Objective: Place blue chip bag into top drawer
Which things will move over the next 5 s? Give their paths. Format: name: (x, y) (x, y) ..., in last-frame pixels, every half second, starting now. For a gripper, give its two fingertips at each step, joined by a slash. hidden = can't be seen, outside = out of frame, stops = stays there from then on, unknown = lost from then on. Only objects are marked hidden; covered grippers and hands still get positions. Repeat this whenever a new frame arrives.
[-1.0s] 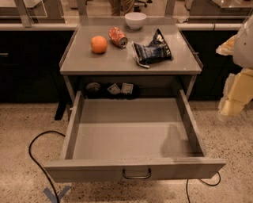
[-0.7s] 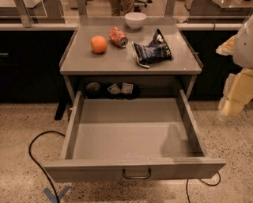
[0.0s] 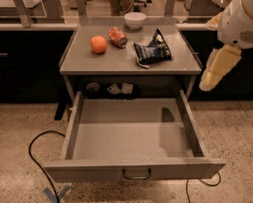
blue chip bag: (153, 51) (153, 51) (153, 51) (153, 51) (153, 51) (153, 51) (153, 51) (152, 51) (151, 52) (147, 53) (149, 52)
robot gripper: (205, 88)/(206, 26) (192, 61)/(197, 5) (180, 53)/(186, 2) (172, 51)/(178, 3) (168, 52)/(174, 5) (158, 59)/(163, 15) (149, 68)/(154, 29) (146, 70)/(151, 37) (144, 67)/(147, 45) (143, 62)/(146, 48) (145, 56)/(148, 46)

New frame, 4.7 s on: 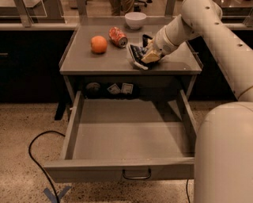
blue chip bag: (146, 53) (151, 51) (150, 63) (146, 84) (143, 104) (142, 108) (143, 121) (142, 132) (141, 136) (142, 137) (143, 137)
robot gripper: (143, 61)/(146, 49) (146, 53)/(149, 44) (145, 64)/(149, 56) (142, 85)/(146, 76) (139, 105)/(144, 96) (138, 109)/(142, 100) (136, 122)/(141, 114) (134, 132)/(139, 125) (133, 136)/(139, 128) (133, 138)/(139, 128) (132, 143)/(140, 128)

